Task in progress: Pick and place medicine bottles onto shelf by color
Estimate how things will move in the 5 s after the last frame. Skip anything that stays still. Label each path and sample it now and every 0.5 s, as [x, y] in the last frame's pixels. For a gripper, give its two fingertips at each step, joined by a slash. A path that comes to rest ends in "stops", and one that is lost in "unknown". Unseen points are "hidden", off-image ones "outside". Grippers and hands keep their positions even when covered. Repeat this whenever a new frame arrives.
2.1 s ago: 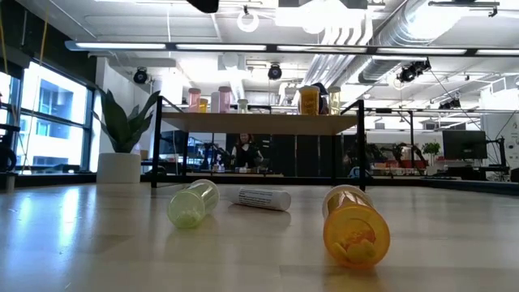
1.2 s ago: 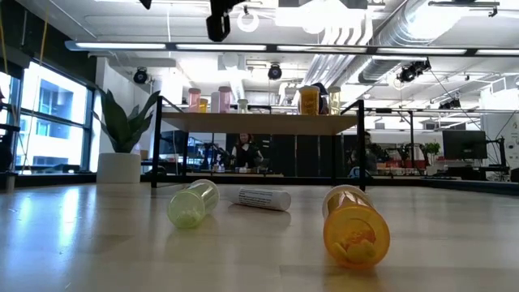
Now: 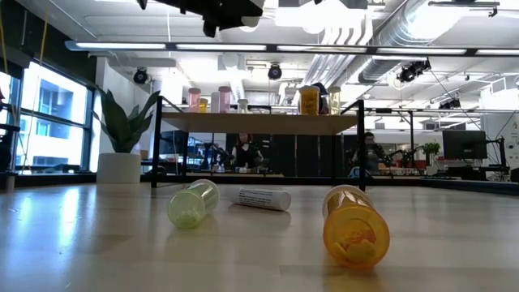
white medicine bottle: [253, 11] [254, 21] [255, 31] [255, 34] [255, 35] [257, 38] [265, 52] [257, 84] [251, 103] stops
robot's left gripper: [258, 20]/[262, 14] [255, 24]/[260, 20] [257, 42]/[263, 39] [257, 42]/[262, 39] [257, 42]/[262, 40] [255, 44]/[263, 40] [238, 46]/[250, 41] [218, 20]/[230, 11] [213, 21]/[225, 13] [212, 25]/[224, 17] [209, 40]/[220, 33]
robot's right gripper: outside outside [253, 5]/[255, 17] [253, 20]/[255, 31] [253, 23]/[255, 29] [254, 25]/[256, 31] [263, 41]/[267, 45] [250, 74]/[254, 77] [248, 97]/[251, 99] [248, 98]/[252, 101] [252, 65]/[259, 72]

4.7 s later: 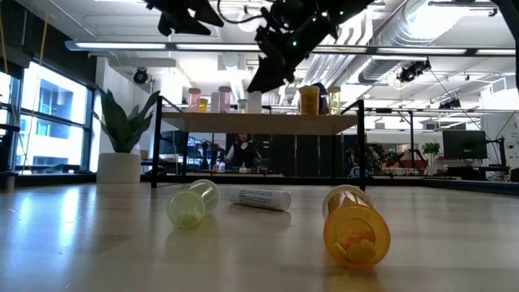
orange pill bottle: [354, 225] [354, 225] [354, 225] [354, 225] [354, 225] [354, 225] [350, 220] [346, 214] [306, 154] [256, 81] [216, 21]
robot's left gripper: [211, 32]/[223, 25] [203, 42]/[213, 33] [189, 42]/[195, 31] [184, 48]/[190, 38] [183, 49]/[188, 39] [181, 51]/[186, 42] [181, 50]/[186, 42] [178, 54]/[183, 46] [178, 51]/[180, 40] [174, 42]/[175, 26] [189, 25]/outside
robot's right gripper: [248, 91]/[254, 95] [256, 43]/[262, 53] outside/[270, 19] outside [283, 1]/[348, 39] [301, 151]/[383, 177] [304, 229]/[380, 247] [327, 232]/[359, 239] [246, 101]/[264, 112] [228, 40]/[238, 49] [208, 9]/[215, 18]

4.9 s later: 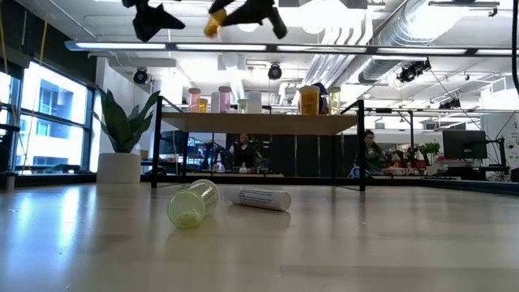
orange pill bottle: [216, 22] [216, 19] [217, 16] [218, 17] [218, 18] [218, 21] [216, 28] [216, 28] [219, 18] [225, 22] [233, 31]
robot's left gripper: [183, 27]/[181, 3] [203, 26]/[203, 3] [217, 30]/[219, 10] [218, 26]/[219, 16] [218, 25]/[218, 18] [217, 27]/[218, 21] [216, 33]/[217, 28] [213, 38]/[215, 35] [217, 25]/[220, 23] [222, 28]/[225, 27] [235, 34]/[237, 32]
robot's right gripper: [211, 13]/[218, 22] [210, 6]/[215, 14] [213, 1]/[218, 10] [215, 4]/[220, 13] [216, 5]/[220, 14] [214, 5]/[223, 20] [222, 22]/[231, 38] [243, 18]/[251, 32] outside outside/[232, 0] [230, 10]/[235, 21]

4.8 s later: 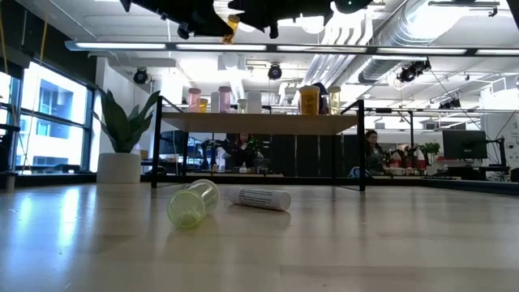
orange pill bottle: [231, 29] [237, 33] [234, 36] [235, 36] [236, 36] [236, 36] [238, 40] [248, 54] [256, 75] [258, 95] [262, 105]
robot's left gripper: [229, 33]/[232, 32] [235, 36]/[238, 35] [232, 38]/[235, 39] [233, 38]/[236, 38] [234, 38]/[237, 37] [234, 38]/[237, 37] [232, 39]/[238, 38] [223, 46]/[232, 45] [218, 40]/[228, 39] stops
robot's right gripper: [229, 5]/[234, 16] [231, 18]/[236, 28] [234, 23]/[240, 34] [234, 22]/[238, 31] [234, 22]/[237, 29] [234, 24]/[237, 29] [235, 27]/[238, 32] [244, 44]/[248, 48] [252, 65]/[256, 69] [251, 89]/[256, 92] [254, 102]/[259, 104]

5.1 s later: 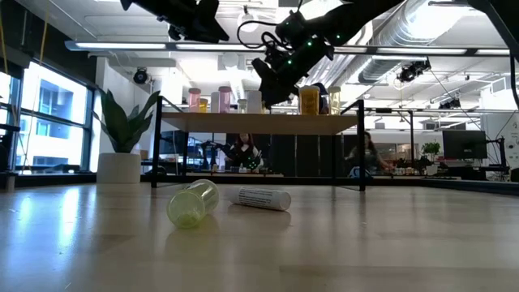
robot's left gripper: [218, 41]/[228, 39] [218, 41]/[228, 39] [218, 41]/[228, 39] [218, 41]/[228, 39] [218, 41]/[228, 39] [218, 41]/[228, 39] [213, 43]/[222, 41] [211, 36]/[216, 29] [190, 34]/[188, 20] [149, 46]/[140, 26] [126, 45]/[113, 22]
robot's right gripper: [255, 103]/[260, 106] [256, 105]/[261, 108] [256, 106]/[263, 109] [255, 106]/[263, 109] [253, 102]/[260, 106] [257, 83]/[264, 87] [251, 55]/[257, 61] [237, 31]/[244, 42] [241, 26]/[252, 41] [236, 37]/[254, 56] [234, 128]/[254, 138]

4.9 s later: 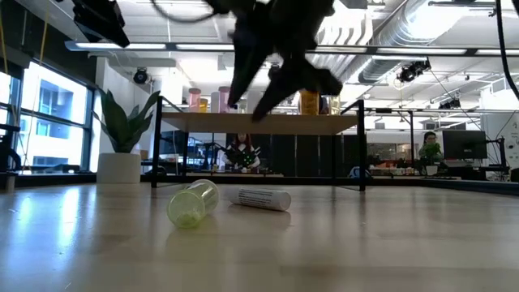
white labelled medicine tube: [261, 198] [261, 198] [260, 198] [236, 146] [212, 61] [202, 12] [201, 4] [201, 3] [200, 4] [200, 6] hidden
robot's left gripper: [128, 48]/[116, 26] [125, 42]/[112, 19] [126, 42]/[114, 20] [117, 40]/[101, 14] [134, 26]/outside [169, 11]/outside [189, 10]/outside [201, 10]/outside [205, 10]/[210, 1] [207, 7]/[209, 2] outside
robot's right gripper: [233, 108]/[253, 120] [232, 178]/[253, 185] [246, 205]/[260, 208] [237, 181]/[245, 185] [203, 52]/[209, 58] outside/[205, 5] outside outside outside outside outside

